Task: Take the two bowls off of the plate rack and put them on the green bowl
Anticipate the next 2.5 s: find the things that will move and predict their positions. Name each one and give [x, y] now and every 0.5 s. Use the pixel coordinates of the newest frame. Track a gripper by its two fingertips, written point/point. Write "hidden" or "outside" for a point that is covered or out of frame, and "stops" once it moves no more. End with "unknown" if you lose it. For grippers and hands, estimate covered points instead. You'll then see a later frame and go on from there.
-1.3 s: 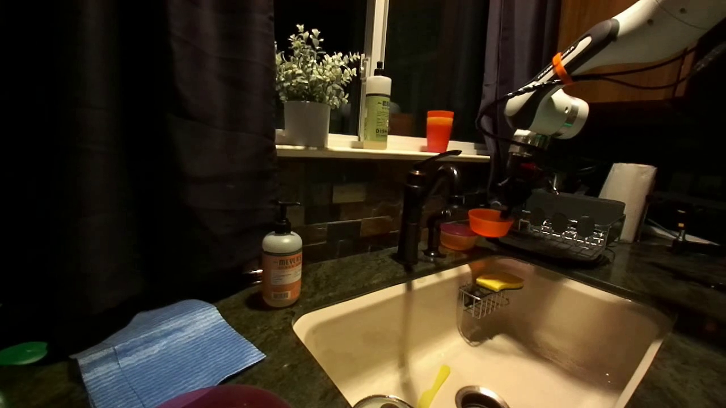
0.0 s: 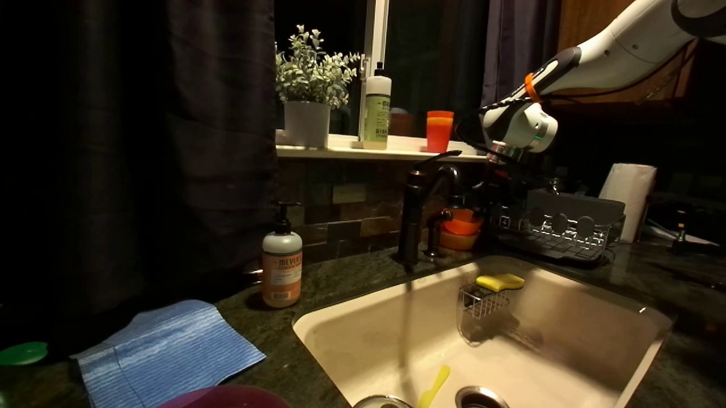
black robot gripper: [474, 218]/[479, 220] [471, 219]/[485, 225] [470, 220]/[491, 228] [473, 219]/[497, 228] [483, 204]/[508, 213] [488, 198]/[514, 207]

